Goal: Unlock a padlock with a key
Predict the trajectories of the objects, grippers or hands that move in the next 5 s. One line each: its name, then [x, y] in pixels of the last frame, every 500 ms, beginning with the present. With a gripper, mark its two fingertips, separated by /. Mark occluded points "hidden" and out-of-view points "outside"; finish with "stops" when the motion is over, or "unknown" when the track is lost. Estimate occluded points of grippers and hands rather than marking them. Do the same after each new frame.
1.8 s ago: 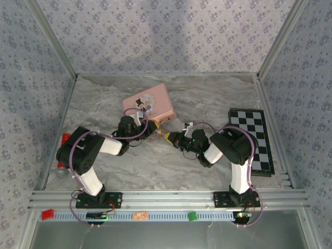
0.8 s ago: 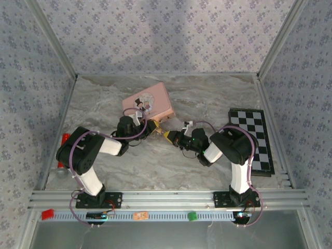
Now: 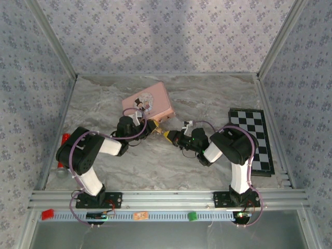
pink tin case: [148, 105] [148, 105] [148, 105] [148, 105] [149, 105] [149, 106] [151, 110] [151, 112] stops
small silver key: [162, 132] [162, 132] [162, 132] [162, 132] [162, 132] [163, 133] [164, 134] [164, 136] [162, 138] stops
robot's left gripper: [158, 123]/[158, 122] [158, 123]/[158, 122] [158, 123]/[158, 122] [158, 123]/[158, 122] [158, 123]/[159, 122] [159, 123]/[159, 123] [159, 126]/[161, 124] [159, 130]/[164, 125] [159, 132]/[163, 126] [159, 133]/[162, 127] [159, 136]/[161, 132]
robot's right gripper: [165, 132]/[165, 132] [164, 132]/[164, 132] [164, 132]/[164, 132] [163, 131]/[163, 131] [162, 131]/[162, 131] [162, 131]/[163, 131] [164, 133]/[164, 133] [164, 134]/[164, 134] [162, 137]/[162, 137] [161, 139]/[161, 139] [160, 139]/[160, 139]

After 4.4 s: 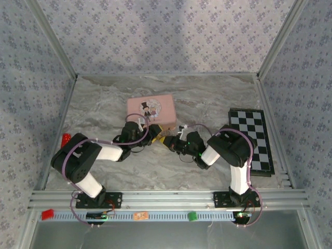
robot's left gripper: [159, 133]/[163, 127] [159, 134]/[162, 130] [161, 137]/[161, 135] [159, 138]/[161, 134] [159, 135]/[160, 133] [159, 135]/[160, 134] [159, 134]/[159, 133] [158, 136]/[159, 135] stops
robot's right gripper: [161, 139]/[161, 139] [160, 139]/[160, 139] [160, 139]/[160, 139] [160, 139]/[160, 139] [160, 138]/[160, 138] [160, 138]/[160, 138] [160, 136]/[160, 136] [164, 129]/[165, 132] [165, 133]/[170, 131] [163, 144]/[169, 136] [157, 146]/[162, 139]

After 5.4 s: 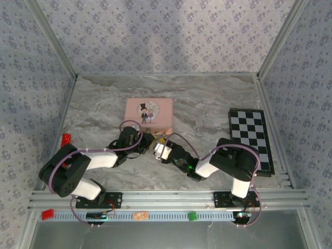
robot's left gripper: [155, 137]/[156, 136] [155, 138]/[156, 136] [155, 138]/[156, 137] [155, 138]/[155, 137] [154, 138]/[155, 136] [155, 137]/[155, 135] [155, 138]/[157, 135] [142, 139]/[148, 130] [114, 123]/[126, 112] [122, 122]/[135, 114] [131, 124]/[144, 117]
robot's right gripper: [157, 145]/[160, 139] [157, 144]/[159, 139] [157, 143]/[159, 140] [156, 142]/[157, 140] [156, 140]/[157, 140] [158, 139]/[158, 139] [159, 139]/[159, 139] [165, 138]/[165, 138] [162, 142]/[162, 142] [159, 143]/[160, 143] [164, 143]/[167, 142]

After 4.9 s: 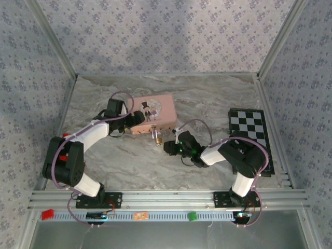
brass padlock: [157, 136] [159, 135] [160, 135] [160, 134] [160, 134] [159, 134] [159, 134] [159, 133] [159, 131] [160, 129] [162, 127]
small silver key: [158, 144] [158, 143] [158, 143] [158, 142] [158, 142] [158, 141] [157, 141] [157, 141] [156, 139] [156, 137] [158, 135]
robot's left gripper: [130, 123]/[143, 116] [135, 125]/[149, 119] [135, 125]/[149, 119] [136, 125]/[149, 118] [136, 126]/[149, 119] [136, 126]/[149, 119] [135, 127]/[148, 120] stops
robot's right gripper: [163, 143]/[166, 143] [169, 127]/[173, 126] [161, 129]/[165, 130] [160, 130]/[163, 131] [159, 129]/[161, 130] [158, 129]/[160, 130] [159, 130]/[159, 130] [160, 129]/[160, 129] [161, 128]/[161, 128] [161, 127]/[161, 127] [163, 125]/[163, 125]

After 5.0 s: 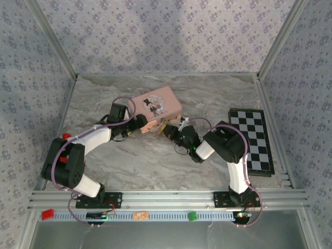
brass padlock: [162, 127] [166, 128] [166, 127] [166, 127] [166, 127] [165, 127] [167, 125] [173, 122] [178, 115] [182, 129] [187, 143]
small silver key: [158, 135] [164, 136] [165, 136] [165, 136] [165, 135] [164, 135] [166, 134] [171, 129] hidden hidden [187, 149]
robot's left gripper: [133, 127]/[145, 120] [133, 127]/[146, 119] [134, 126]/[146, 119] [134, 126]/[146, 119] [134, 126]/[146, 119] [134, 126]/[146, 119] [137, 127]/[149, 119] [145, 127]/[157, 118] [146, 126]/[158, 118] [138, 123]/[152, 117] [112, 135]/[128, 128]
robot's right gripper: [163, 125]/[163, 125] [167, 126]/[167, 126] [165, 119]/[166, 120] [167, 124]/[170, 126] [164, 123]/[166, 124] [165, 123]/[165, 123] [168, 120]/[168, 120] [174, 114]/[174, 114] [181, 105]/[181, 105] [184, 111]/[184, 111] [184, 135]/[184, 135]

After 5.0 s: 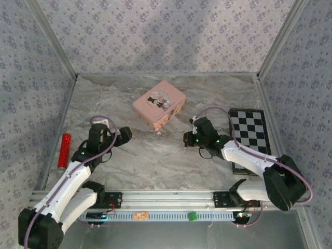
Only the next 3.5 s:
brass padlock: [187, 143] [184, 157] [179, 157] [174, 158] stops
small silver key: [187, 149] [186, 164] [183, 164] [177, 166] stops
robot's left gripper: [112, 135]/[128, 128] [109, 136]/[125, 129] [107, 135]/[123, 128] [103, 135]/[120, 127] [85, 121]/[104, 113] [87, 125]/[105, 121] [89, 118]/[107, 115] [90, 119]/[107, 116]
robot's right gripper: [184, 135]/[185, 135] [181, 150]/[181, 150] [175, 151]/[178, 150] [177, 145]/[185, 143] [208, 115]/[228, 112] [226, 125]/[245, 126] [218, 122]/[235, 121] [221, 117]/[239, 117]

